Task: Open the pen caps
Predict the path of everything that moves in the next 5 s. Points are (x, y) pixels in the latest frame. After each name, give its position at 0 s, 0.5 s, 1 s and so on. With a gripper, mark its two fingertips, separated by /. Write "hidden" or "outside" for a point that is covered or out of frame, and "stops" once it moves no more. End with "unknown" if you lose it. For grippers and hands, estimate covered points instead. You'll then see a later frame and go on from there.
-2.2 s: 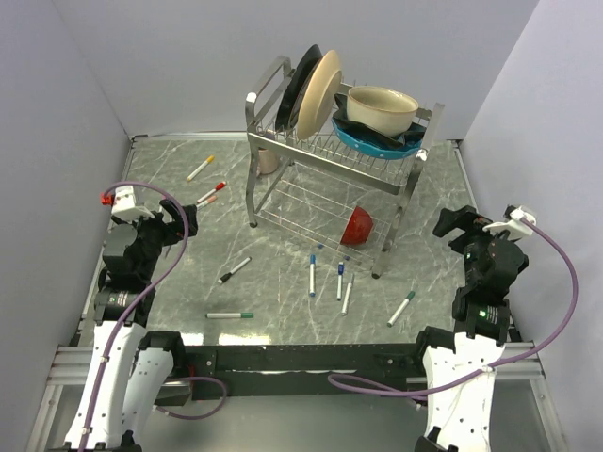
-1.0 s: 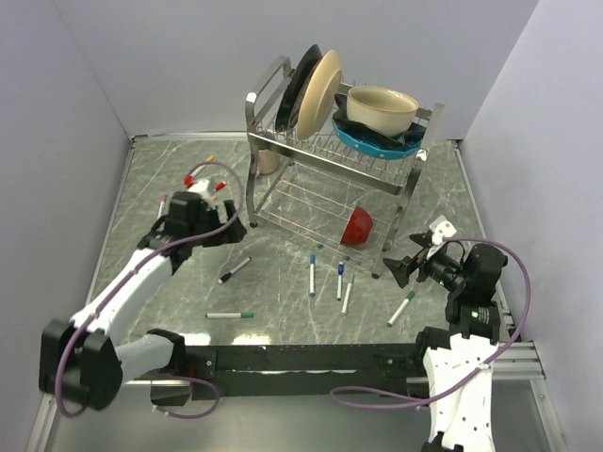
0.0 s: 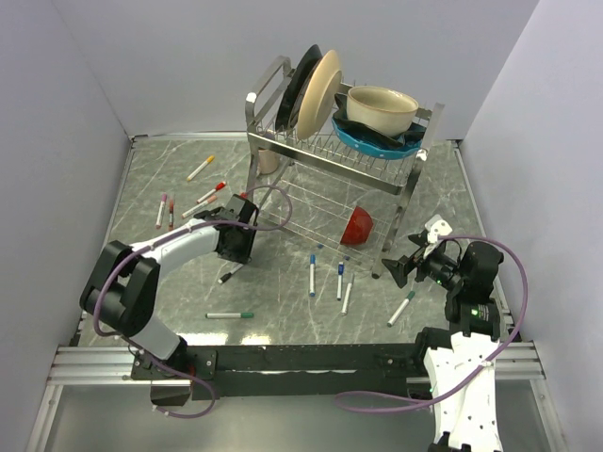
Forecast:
white marker body with black tip: (236, 269) (236, 269) (238, 269) (246, 256) (253, 247) (260, 252) (272, 250) (274, 249) (270, 247) (270, 255) (270, 256)
black marker cap: (224, 278) (224, 278) (230, 280) (243, 270) (257, 263) (270, 267) (282, 265) (285, 263) (282, 259) (284, 265) hidden
robot's left gripper: (234, 259)/(244, 262) (238, 264)/(247, 266) (240, 264)/(246, 266) (246, 255)/(246, 255) (253, 243)/(253, 243) (252, 239)/(252, 239) (270, 243)/(270, 243) (268, 239)/(268, 239) (266, 238)/(266, 238) (263, 243)/(266, 239) (269, 243)/(269, 243)
robot's right gripper: (382, 258)/(407, 237) (383, 258)/(407, 237) (383, 258)/(407, 237) (382, 259)/(405, 238) (382, 261)/(405, 236) (364, 290)/(374, 263) (312, 282)/(320, 251) (285, 267)/(295, 247) (283, 266)/(283, 266) (283, 273)/(284, 272) (287, 275)/(288, 272)

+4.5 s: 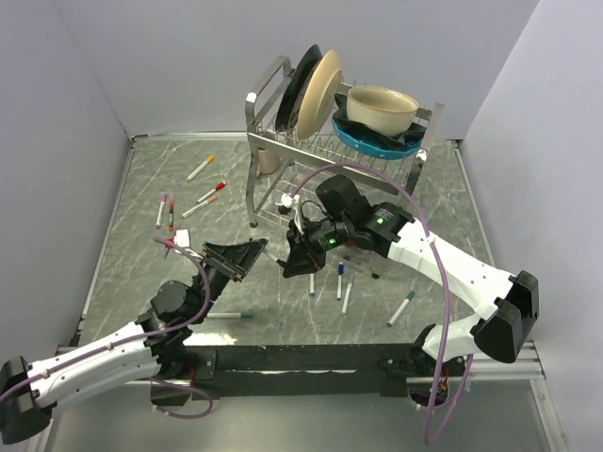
white marker body with black tip: (269, 255) (270, 256) (270, 256) (248, 248) hidden hidden hidden (214, 264) stops
black marker cap: (284, 265) hidden hidden hidden hidden hidden hidden hidden hidden (270, 249) (270, 249)
robot's left gripper: (263, 242)/(266, 239) (269, 243)/(269, 243) (270, 245)/(270, 244) (255, 245)/(255, 244) (211, 237)/(211, 236) (210, 255)/(211, 255) (206, 255)/(206, 255) (201, 266)/(211, 252) (202, 263)/(215, 242) (201, 303)/(216, 278) (208, 323)/(225, 296)
robot's right gripper: (283, 273)/(284, 271) (287, 275)/(288, 273) (279, 273)/(280, 267) (272, 269)/(272, 265) (283, 271)/(284, 267) (269, 257)/(270, 254) (269, 251)/(271, 248) (270, 253)/(273, 248) (275, 264)/(281, 245) (305, 313)/(302, 282) (304, 316)/(301, 287)

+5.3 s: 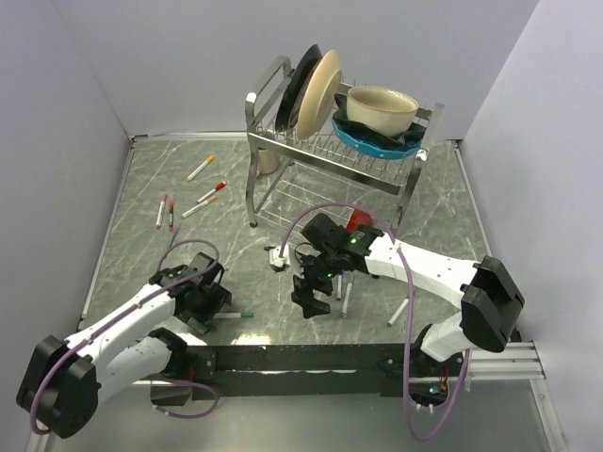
white marker body with green tip: (228, 315) (229, 316) (241, 302) (262, 269) (265, 268) (267, 273) (268, 279) (241, 264) (217, 256) (213, 272) (218, 262)
green marker cap: (247, 315) (247, 317) (254, 314) (276, 282) hidden hidden hidden hidden hidden hidden hidden
robot's left gripper: (213, 326)/(228, 305) (214, 321)/(218, 315) (233, 293)/(235, 290) (254, 258)/(254, 256) (257, 258)/(257, 256) (256, 262)/(258, 253) (269, 270)/(272, 264) (264, 261)/(265, 260) (217, 249)/(218, 247) (209, 275)/(210, 273) (202, 282)/(209, 263)
robot's right gripper: (304, 316)/(301, 287) (304, 316)/(301, 286) (303, 318)/(298, 288) (282, 306)/(289, 278) (271, 288)/(279, 277) (275, 291)/(276, 290) (276, 295)/(277, 293) (270, 290)/(271, 288) (276, 302)/(277, 299) (283, 302)/(284, 300) (284, 300)/(284, 298)

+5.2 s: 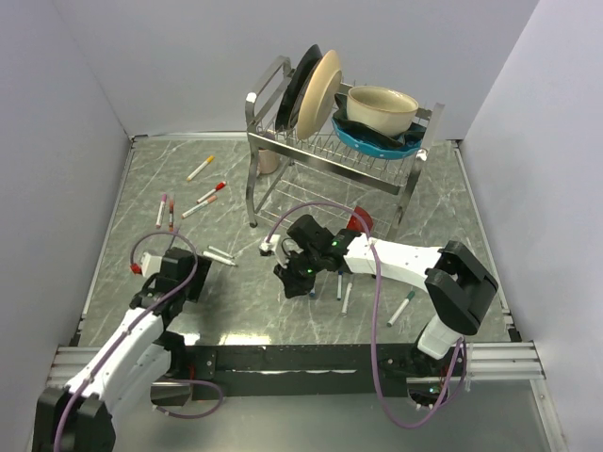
white marker body with black tip: (220, 252) (231, 239) (235, 234) stops
white marker body with green tip: (220, 259) (220, 259) (220, 259) (220, 259) (220, 259) (220, 259) (223, 251) (225, 245) stops
robot's left gripper: (201, 282)/(209, 259) (182, 221)/(206, 206) (176, 239)/(207, 228) (174, 237)/(205, 227) (211, 263)/(211, 263) (211, 276)/(212, 275) (216, 257)/(218, 255) (220, 248)/(222, 245) (205, 240)/(220, 223) (190, 223)/(219, 222) (180, 227)/(211, 225)
robot's right gripper: (287, 295)/(288, 293) (278, 267)/(279, 265) (274, 264)/(277, 255) (279, 268)/(282, 252) (294, 295)/(292, 280) (295, 298)/(293, 282) (295, 297)/(293, 281) (297, 298)/(294, 283) (304, 301)/(301, 282) (304, 283)/(312, 256) (304, 283)/(313, 274)

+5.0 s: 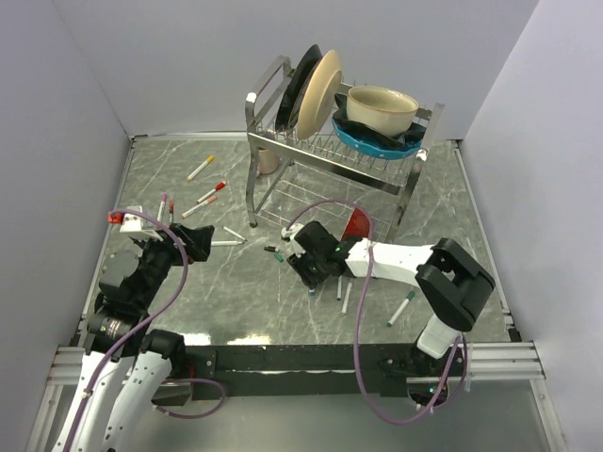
white marker body with blue tip: (312, 276) (309, 275) (304, 280) (301, 291) (302, 293) (304, 291) (304, 291) (304, 292) (304, 292) (301, 289) (301, 286)
blue marker cap: hidden hidden (289, 269) (283, 284) (284, 286) (286, 283) (287, 283) (287, 283) (287, 283) (283, 280) (243, 257)
robot's left gripper: (180, 227)/(211, 225) (180, 227)/(211, 226) (192, 229)/(221, 228) (237, 267)/(241, 256) (263, 288)/(271, 274) (271, 284)/(278, 270) (283, 282)/(288, 273) (287, 277)/(290, 273) (292, 275)/(292, 274) (290, 271)/(290, 270) (218, 234)/(218, 233)
robot's right gripper: (305, 282)/(314, 274) (305, 278)/(310, 274) (306, 282)/(306, 282) (303, 296)/(303, 296) (304, 294)/(304, 294) (305, 292)/(305, 292) (305, 292)/(305, 292) (305, 293)/(305, 293) (305, 292)/(305, 292) (303, 296)/(303, 296) (300, 295)/(300, 293)

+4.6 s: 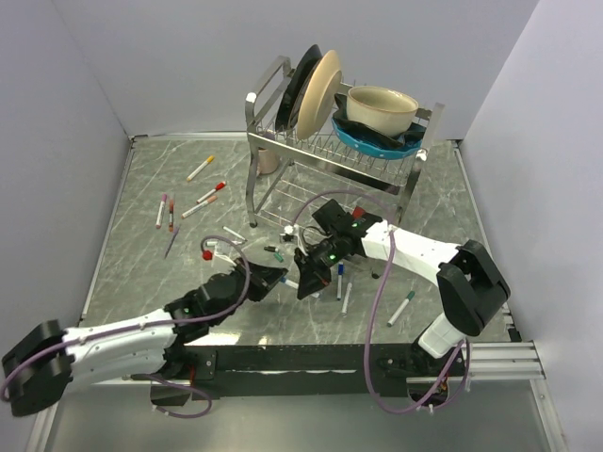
white marker body with blue tip: (301, 288) (301, 285) (305, 278) (307, 276) (305, 278) hidden hidden hidden hidden hidden (231, 250)
blue marker cap: (282, 279) (228, 249) (258, 272) (274, 259) stops
robot's left gripper: (284, 269)/(284, 268) (227, 243)/(227, 242) (259, 269)/(260, 268) (268, 262)/(275, 251) (219, 222)/(238, 208) (137, 235)/(167, 219) (118, 239)/(147, 221) (117, 239)/(147, 221) (122, 237)/(152, 220) (127, 235)/(159, 219) (131, 234)/(163, 219)
robot's right gripper: (300, 296)/(300, 295) (301, 293)/(301, 291) (304, 286)/(304, 284) (305, 284)/(305, 282) (305, 285)/(306, 283) (243, 265)/(244, 262) (227, 253)/(228, 250) (230, 257)/(232, 246) (245, 272)/(246, 254) (314, 304)/(315, 287) (336, 288)/(341, 272)

